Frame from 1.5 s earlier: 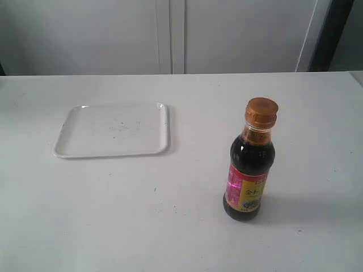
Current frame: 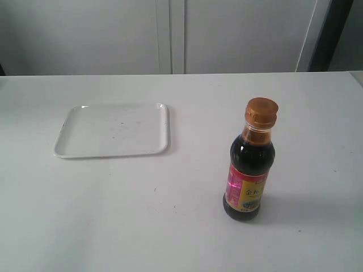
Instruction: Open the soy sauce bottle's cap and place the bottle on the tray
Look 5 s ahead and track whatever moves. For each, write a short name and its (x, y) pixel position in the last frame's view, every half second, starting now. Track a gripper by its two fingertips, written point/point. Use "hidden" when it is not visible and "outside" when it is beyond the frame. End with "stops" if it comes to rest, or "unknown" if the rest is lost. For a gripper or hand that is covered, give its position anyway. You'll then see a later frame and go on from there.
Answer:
left gripper: outside outside (18, 88)/(20, 94) (64, 99)/(65, 105) (130, 107)/(130, 113) (164, 125)/(165, 131) (190, 138)/(201, 164) (211, 139)/(233, 180) (232, 134)/(259, 178) (243, 135)/(270, 177) (251, 137)/(277, 175)

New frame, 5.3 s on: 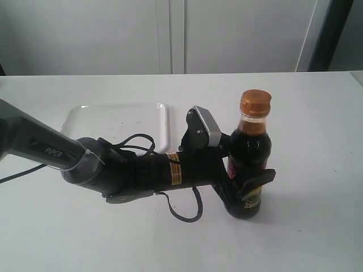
soy sauce bottle with orange flip cap: (248, 156) (252, 162) (254, 165) (256, 167) stops
left gripper: (251, 139)/(276, 173) (254, 145)/(276, 181) (255, 148)/(278, 186) (256, 152)/(279, 192) stops
right gripper: outside outside outside outside outside outside outside (333, 113)/(337, 108) (321, 110)/(325, 104) (309, 119)/(313, 113) (310, 117)/(312, 112)

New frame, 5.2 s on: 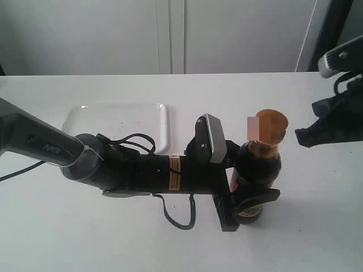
left gripper: (257, 152)/(280, 193) (257, 152)/(279, 192) (256, 151)/(279, 191) (256, 151)/(279, 190) (256, 151)/(279, 190) (255, 149)/(278, 188) stops
right gripper: (313, 108)/(315, 103) (299, 107)/(302, 102) (291, 106)/(295, 101) (288, 105)/(292, 99) (282, 108)/(288, 102) (281, 113)/(285, 108) (275, 115)/(279, 109) (272, 107)/(277, 101) (271, 101)/(275, 95) (277, 110)/(282, 104) (275, 110)/(279, 105)

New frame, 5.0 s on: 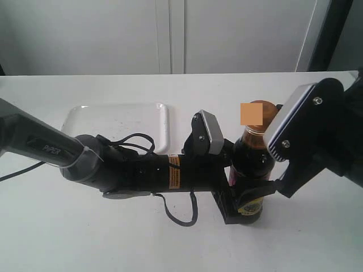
right gripper: (275, 110)/(279, 105) (233, 57)/(238, 50) outside (276, 14)/(281, 7) (263, 76)/(263, 71) (298, 114)/(297, 110) (279, 115)/(278, 110) (273, 111)/(271, 105) (274, 106)/(272, 101) (271, 104)/(268, 99) (259, 95)/(257, 89)

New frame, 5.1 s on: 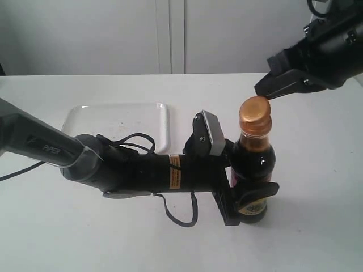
soy sauce bottle with orange flip cap: (253, 163) (254, 165) (254, 164) (246, 158) (224, 118) (181, 78) (134, 66) (115, 75) (113, 86) (112, 90) (113, 90)
left gripper: (255, 149)/(279, 187) (256, 151)/(280, 189) (255, 149)/(280, 186) (249, 143)/(270, 180) (227, 106)/(250, 138) (184, 70)/(208, 94) (137, 60)/(160, 79) (117, 69)/(139, 86) (115, 79)/(136, 94) (114, 82)/(135, 96) (111, 72)/(135, 86)
right gripper: (257, 92)/(255, 87) (255, 76)/(253, 69) (288, 40)/(284, 32) outside outside (341, 84)/(343, 80) stops

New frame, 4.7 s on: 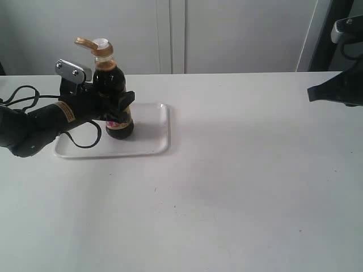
left gripper: (113, 82)/(134, 95) (110, 65)/(136, 79) (107, 47)/(137, 63) (103, 30)/(136, 47) (102, 15)/(124, 28) (83, 3)/(98, 13) (56, 0)/(71, 9) outside outside outside outside
right gripper: (339, 84)/(340, 80) (338, 84)/(340, 80) (338, 85)/(340, 81) (338, 85)/(340, 81) (338, 85)/(340, 81) (338, 85)/(340, 81) (344, 87)/(346, 82) (354, 87)/(357, 83) (358, 83)/(361, 79) outside outside

